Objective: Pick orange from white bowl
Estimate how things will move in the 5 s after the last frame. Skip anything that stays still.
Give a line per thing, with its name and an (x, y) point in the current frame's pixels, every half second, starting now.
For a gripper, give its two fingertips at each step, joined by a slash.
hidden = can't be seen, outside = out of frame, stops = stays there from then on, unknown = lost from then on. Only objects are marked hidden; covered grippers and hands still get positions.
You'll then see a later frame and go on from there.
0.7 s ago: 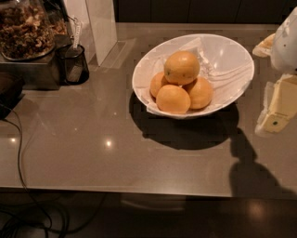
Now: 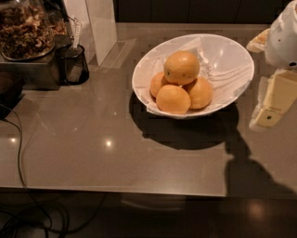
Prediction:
orange: (182, 68) (182, 68) (182, 68) (182, 68) (182, 68) (182, 68) (182, 68) (181, 68) (181, 66) (182, 64) (182, 61)
robot gripper: (255, 128)/(248, 48) (240, 116)/(231, 40) (225, 104)/(213, 33) (210, 89)/(197, 24) (204, 84)/(193, 22) (200, 84)/(190, 25) (192, 85)/(182, 35) (185, 86)/(177, 45) (181, 84)/(176, 49) (179, 82)/(178, 48) (180, 81)/(179, 42)

